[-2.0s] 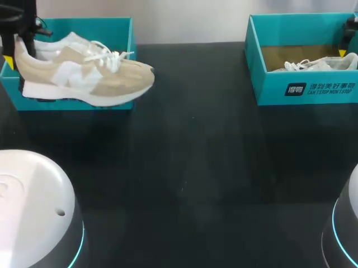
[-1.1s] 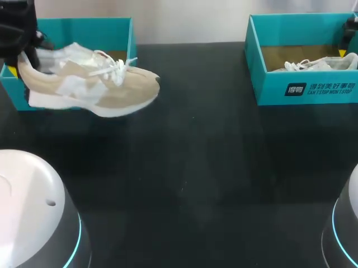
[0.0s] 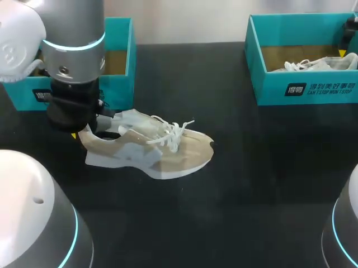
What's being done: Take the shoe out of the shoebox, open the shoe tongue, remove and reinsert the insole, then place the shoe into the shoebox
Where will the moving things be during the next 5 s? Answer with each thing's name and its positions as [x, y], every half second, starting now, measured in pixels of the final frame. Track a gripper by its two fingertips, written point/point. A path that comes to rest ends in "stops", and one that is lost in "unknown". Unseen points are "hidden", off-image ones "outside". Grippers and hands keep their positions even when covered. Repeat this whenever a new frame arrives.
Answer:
beige and white sneaker: [147, 146] [169, 172] [183, 181] [190, 184] [198, 186] stops
robot's left gripper: [86, 141]/[79, 139] [106, 168]/[98, 167] [123, 179]/[116, 178] [135, 187]/[128, 186] [145, 184]/[138, 183] [148, 184]/[141, 184] [160, 183]/[136, 181] [161, 168]/[128, 170] [145, 150]/[109, 159] [114, 145]/[79, 166] [100, 147]/[67, 171]

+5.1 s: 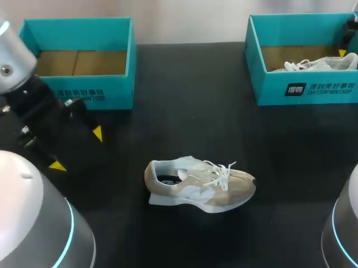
robot's left gripper: [99, 145]/[67, 171] [92, 138]/[74, 170] [88, 143]/[77, 175] [93, 161]/[89, 191] [93, 164]/[85, 191] [104, 167]/[101, 193] [118, 167]/[115, 193] [134, 170]/[131, 196] [147, 174]/[143, 200] [156, 174]/[153, 200] [163, 175]/[160, 200]

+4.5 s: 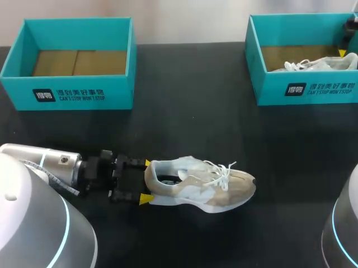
robot's left gripper: [156, 174]/[153, 200] [163, 175]/[160, 200] [171, 176]/[168, 201] [176, 177]/[173, 201] stops
robot's right gripper: [342, 60]/outside [342, 60]/outside [342, 60]/outside [342, 60]/outside [342, 60]/outside [342, 60]/outside [342, 60]/outside [320, 75]/[355, 79] [306, 91]/[341, 95] [285, 103]/[320, 108] [266, 119]/[301, 124]

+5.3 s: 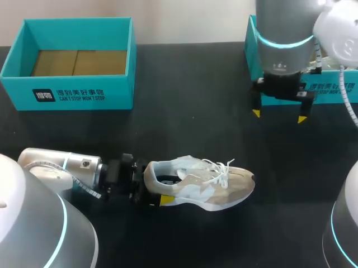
robot's right gripper: [261, 118]/[296, 123] [224, 146]/[258, 145] [205, 154]/[239, 153] [185, 162]/[218, 160] [170, 172]/[203, 167] [166, 181]/[196, 173] [179, 182]/[206, 169] [185, 182]/[210, 168] [196, 174]/[212, 164] [204, 172]/[216, 166] [196, 171]/[209, 165]

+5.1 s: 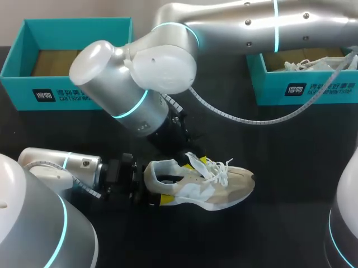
robot's right gripper: [195, 170]/[206, 166] [205, 167]/[206, 166] [226, 166]/[227, 165] [236, 165]/[237, 165] [244, 172]/[245, 172] [248, 177]/[250, 178] [250, 175]/[260, 179] [261, 160]/[275, 166] [265, 143]/[271, 143] [245, 143]/[245, 143] [227, 142]/[228, 142]

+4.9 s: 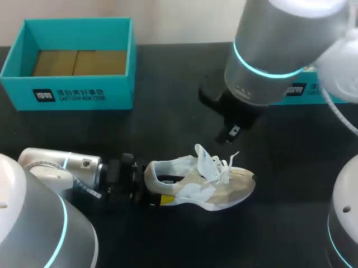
robot's right gripper: [228, 143]/[228, 143] [220, 140]/[220, 140] [194, 151]/[194, 151] [183, 150]/[183, 150] [174, 161]/[174, 161] [175, 163]/[175, 163] [178, 173]/[178, 173] [178, 174]/[178, 174] [180, 177]/[180, 177] [185, 180]/[185, 180] [193, 181]/[193, 179]

